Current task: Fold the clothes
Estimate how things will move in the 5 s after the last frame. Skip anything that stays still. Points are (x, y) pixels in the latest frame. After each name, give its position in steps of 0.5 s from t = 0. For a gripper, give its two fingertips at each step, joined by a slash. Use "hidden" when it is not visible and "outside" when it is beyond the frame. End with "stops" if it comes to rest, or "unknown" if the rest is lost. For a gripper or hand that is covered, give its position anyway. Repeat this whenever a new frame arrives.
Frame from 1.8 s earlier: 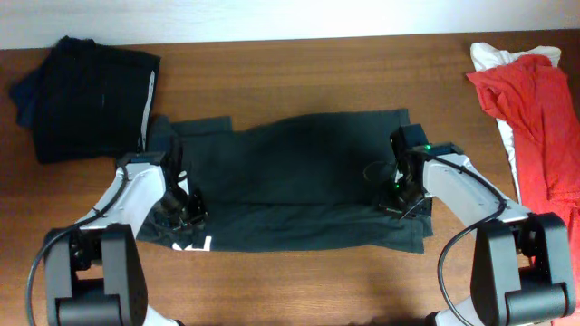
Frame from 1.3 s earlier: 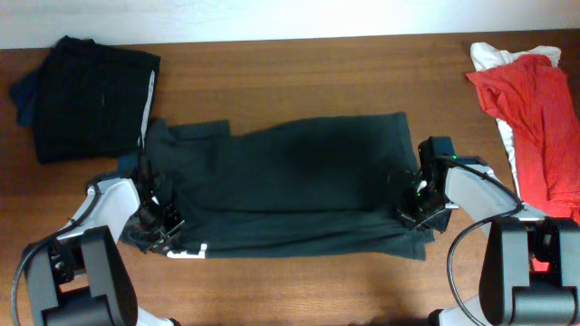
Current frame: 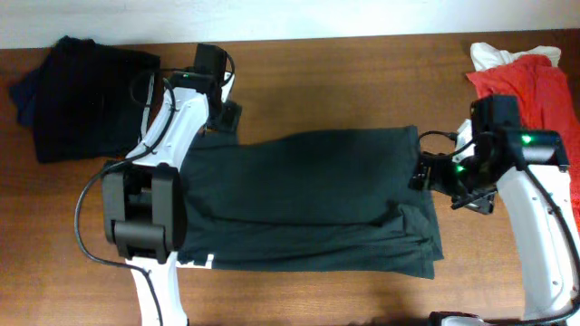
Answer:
dark green T-shirt with white lettering: (285, 203) (285, 203) (285, 203) (285, 203) (285, 203) (285, 203) (286, 203) (289, 204) (297, 212) (296, 221) (290, 228)
robot's left gripper: (198, 114)/(230, 123) (209, 131)/(237, 138) (221, 131)/(222, 132) (225, 132)/(244, 135) (223, 132)/(223, 132) (223, 131)/(223, 131) (223, 131)/(223, 131) (211, 123)/(211, 123) (162, 164)/(162, 164) (157, 204)/(157, 204) (159, 238)/(159, 238)
robot's right gripper: (412, 184)/(456, 200) (403, 182)/(448, 195) (413, 144)/(459, 157) (406, 153)/(450, 165) (402, 126)/(444, 135) (399, 123)/(428, 128) (405, 131)/(414, 133) (429, 134)/(430, 134) (440, 145)/(440, 145) (453, 170)/(454, 171) (445, 213)/(446, 213)

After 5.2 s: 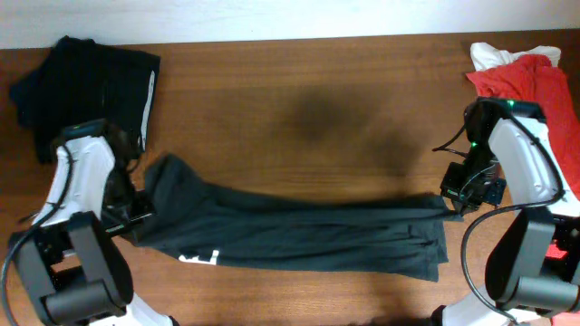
dark green T-shirt with white lettering: (288, 230) (290, 231) (292, 233) (293, 234) (295, 234) (294, 234) (289, 233) (283, 228) (277, 224) stops
robot's left gripper: (143, 244)/(143, 244) (131, 249)/(144, 244) (186, 207)/(231, 204) (193, 199)/(237, 196) (193, 202)/(237, 200) (193, 202)/(237, 199) (194, 200)/(238, 197) stops
robot's right gripper: (458, 214)/(459, 215) (436, 204)/(482, 222) (425, 205)/(464, 228) (415, 243)/(419, 246) (413, 218)/(449, 240) (412, 220)/(441, 239) (454, 216)/(454, 216) (401, 207)/(402, 207) (313, 212)/(330, 216) (334, 220)/(352, 221) (290, 231)/(302, 231)

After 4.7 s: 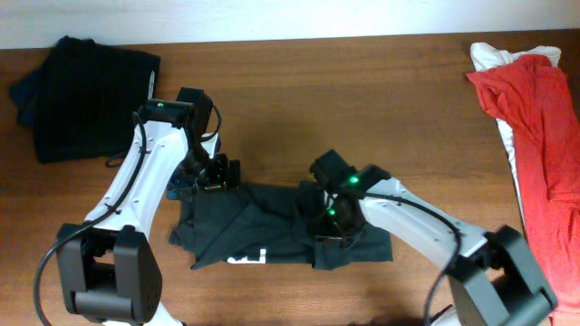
dark green T-shirt with white lettering: (277, 224) (277, 222) (276, 221) (278, 221) (275, 220) (257, 214) (297, 225) (304, 230) stops
robot's left gripper: (194, 199)/(238, 193) (194, 200)/(238, 194) (136, 212)/(174, 190) (178, 223)/(207, 207) (218, 215)/(218, 215) (208, 189)/(209, 189) (311, 220)/(322, 222) (288, 194)/(314, 197) (310, 234)/(318, 235) (353, 237)/(363, 240) (304, 198)/(320, 198)
robot's right gripper: (318, 240)/(331, 240) (294, 201)/(336, 200) (440, 154)/(483, 177) stops

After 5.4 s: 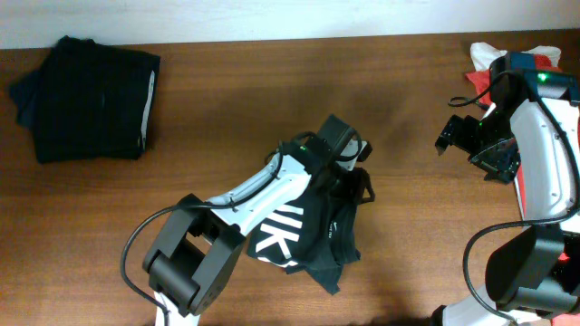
dark green T-shirt with white lettering: (306, 229) (308, 229) (310, 229) (312, 228) (314, 228) (316, 227) (251, 163) (165, 104) (114, 85) (107, 95) (102, 103)
robot's left gripper: (360, 195)/(374, 197) (353, 189)/(374, 192) (339, 250)/(342, 251) (371, 252)/(383, 256) (227, 195)/(269, 191) (273, 226)/(293, 228) (236, 165)/(238, 165) (119, 112)/(121, 112) (83, 85)/(86, 84) (28, 118)/(69, 106) (151, 137)/(202, 135)

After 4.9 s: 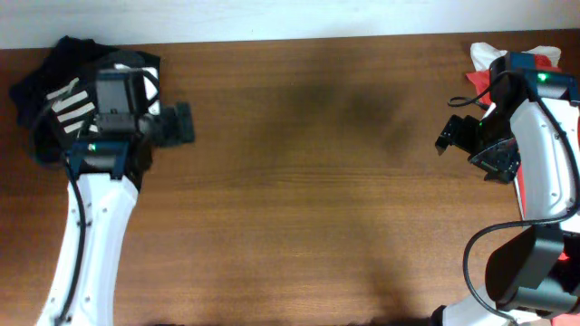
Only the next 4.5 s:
robot's left gripper: (127, 117)/(178, 112) (157, 233)/(210, 229) (165, 216)/(218, 220) (157, 188)/(210, 200) (154, 206)/(204, 209) stops
robot's right gripper: (442, 153)/(484, 177) (442, 153)/(484, 177) (442, 153)/(484, 177) (442, 153)/(484, 177) (442, 153)/(484, 177) (442, 153)/(484, 177) (442, 153)/(485, 177) (417, 122)/(467, 133) (408, 192)/(453, 193) (416, 195)/(459, 198)

